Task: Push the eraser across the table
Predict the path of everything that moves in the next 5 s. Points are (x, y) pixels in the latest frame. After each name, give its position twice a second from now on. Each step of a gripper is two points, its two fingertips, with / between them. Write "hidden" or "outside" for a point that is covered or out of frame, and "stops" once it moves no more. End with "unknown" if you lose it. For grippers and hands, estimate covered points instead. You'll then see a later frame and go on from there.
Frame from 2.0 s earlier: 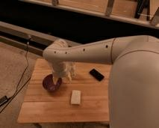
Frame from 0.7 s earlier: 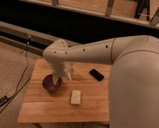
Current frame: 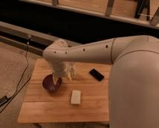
robot's right gripper: (55, 84)/(71, 82) (55, 84)/(71, 82) (55, 84)/(71, 82) (55, 84)/(71, 82) (55, 84)/(71, 82) (55, 84)/(71, 82) (55, 84)/(71, 82) (55, 84)/(71, 82) (64, 81)/(79, 80) (73, 79)/(88, 79) (80, 76)/(95, 78)

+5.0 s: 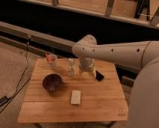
robot's right gripper: (80, 76)/(95, 78) (87, 74)/(101, 77) (92, 73)/(105, 76) (95, 70)/(108, 73) (93, 70)/(106, 72) (93, 70)/(106, 72) (93, 70)/(106, 72) (94, 70)/(106, 72) (94, 68)/(105, 70) stops

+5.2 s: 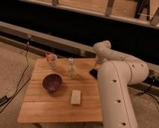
robot's right gripper: (94, 68)/(105, 70) (94, 69)/(105, 71) (95, 70)/(106, 71) (94, 71)/(106, 73) (93, 74)/(105, 76) (93, 72)/(105, 73) stops

